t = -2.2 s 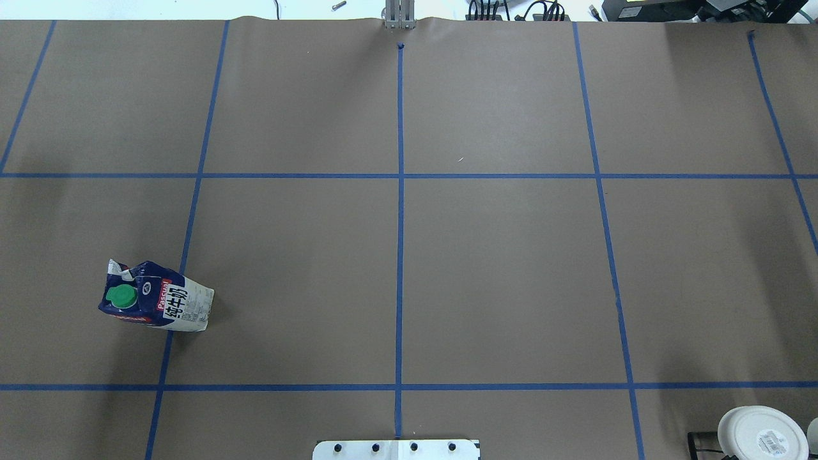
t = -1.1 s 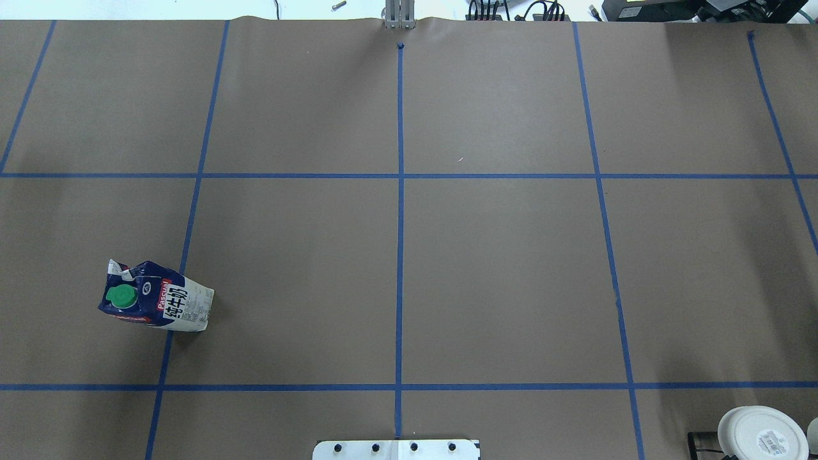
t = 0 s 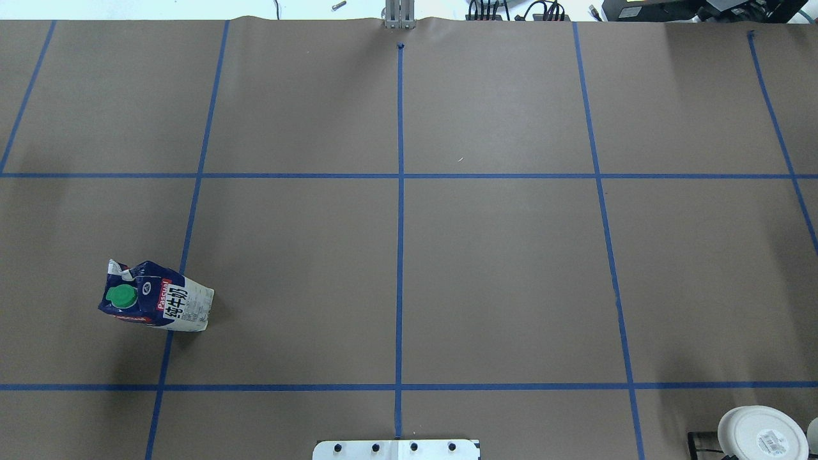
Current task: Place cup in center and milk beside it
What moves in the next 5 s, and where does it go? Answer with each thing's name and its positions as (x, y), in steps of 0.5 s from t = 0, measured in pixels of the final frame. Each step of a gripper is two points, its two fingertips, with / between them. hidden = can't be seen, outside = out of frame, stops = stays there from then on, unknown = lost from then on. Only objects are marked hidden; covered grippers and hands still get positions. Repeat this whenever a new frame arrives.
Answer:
white mug: hidden hidden hidden hidden hidden (663, 126) (529, 166) (463, 218) hidden hidden (418, 249)
robot's right gripper: outside outside outside outside outside (651, 110)/(653, 110) (507, 152)/(510, 152) (429, 211)/(432, 211) (398, 236)/(401, 236) (394, 238)/(396, 238) (395, 242)/(399, 242)

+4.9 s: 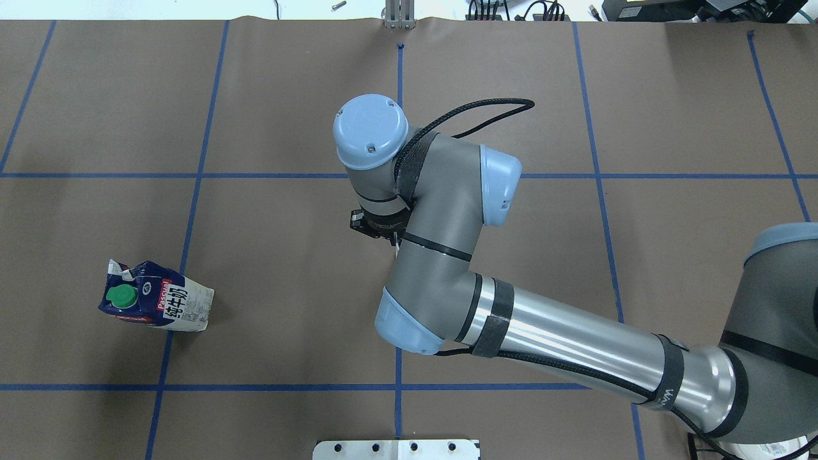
robot's left gripper: outside outside outside outside outside (59, 199)/(105, 208) (117, 251)/(166, 258) (113, 265)/(163, 272) (107, 277)/(158, 284) (121, 286)/(163, 293) (133, 286)/(160, 290)
robot's right gripper: (395, 242)/(398, 242) (374, 204)/(414, 206) (483, 99)/(539, 100) (714, 74)/(766, 60) outside outside stops

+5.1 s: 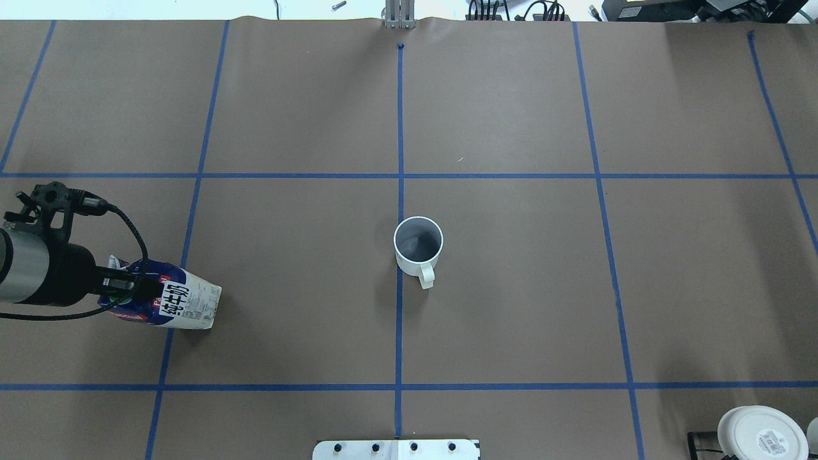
blue and white milk carton: (161, 294) (214, 273) (287, 246) (341, 227) (354, 227) (361, 232) (364, 238) stops
robot's left gripper: (134, 284)/(160, 289) (178, 264)/(205, 267) (277, 221)/(304, 221) (326, 208)/(353, 206) (342, 210)/(368, 209) (345, 214)/(371, 213) (344, 222)/(376, 222) (330, 215)/(387, 215) (303, 182)/(363, 188) (179, 123)/(235, 142) outside/(25, 126)

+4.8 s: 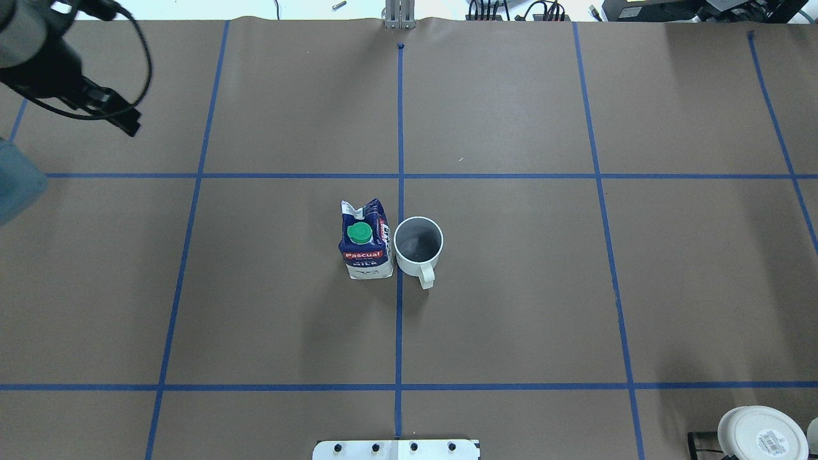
robot's left gripper: (70, 103)/(124, 129) outside outside outside outside outside outside outside stops

